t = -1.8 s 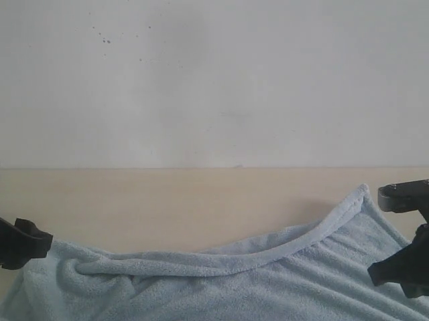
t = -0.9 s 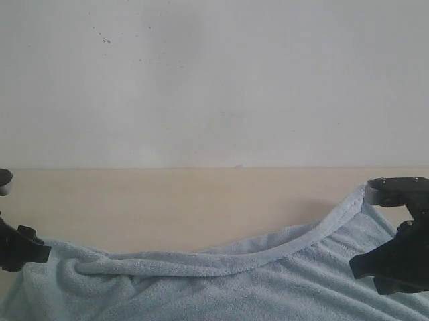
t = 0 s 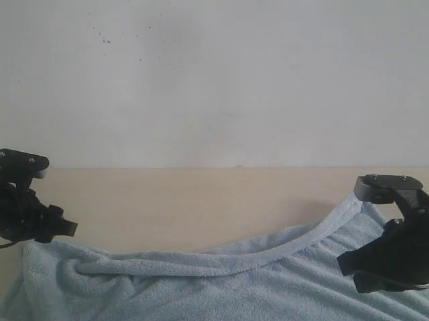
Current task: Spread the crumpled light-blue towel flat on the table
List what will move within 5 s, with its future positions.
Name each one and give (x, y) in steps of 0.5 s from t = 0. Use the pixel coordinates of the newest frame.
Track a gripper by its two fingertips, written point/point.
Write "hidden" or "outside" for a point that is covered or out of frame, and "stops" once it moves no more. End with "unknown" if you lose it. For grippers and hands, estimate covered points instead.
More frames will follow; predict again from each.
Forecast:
light-blue towel: (238, 282) (238, 282) (237, 282) (229, 276) (221, 271) (214, 267) (214, 267) (214, 267) (213, 268) stops
robot's left gripper: (32, 218)/(62, 226) (38, 237)/(68, 245) (43, 258)/(59, 262) (62, 189)/(65, 189) (49, 202)/(83, 208) (6, 267)/(41, 269) outside outside outside outside outside
robot's right gripper: (356, 284)/(356, 284) (355, 284)/(356, 284) (355, 284)/(356, 284) (355, 284)/(356, 284) (353, 288)/(353, 288) (350, 286)/(351, 286) (349, 286)/(350, 286) (349, 287)/(350, 287) (349, 287)/(350, 287) (380, 304)/(381, 304) outside

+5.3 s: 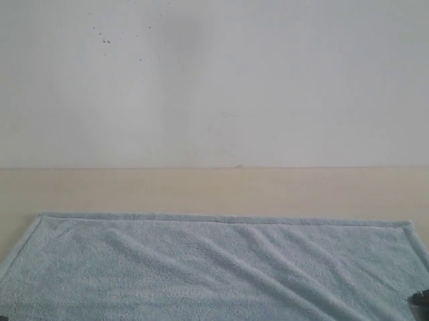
robot's left gripper: outside outside outside/(6, 225) (31, 219)/(39, 220) (43, 218)/(51, 219) (59, 227)/(66, 228) (61, 182)/(68, 182) outside outside stops
robot's right gripper: outside outside (404, 256)/(405, 255) (388, 245)/(388, 245) (385, 240)/(385, 240) (380, 186)/(381, 186) (422, 200)/(423, 200) outside outside outside outside

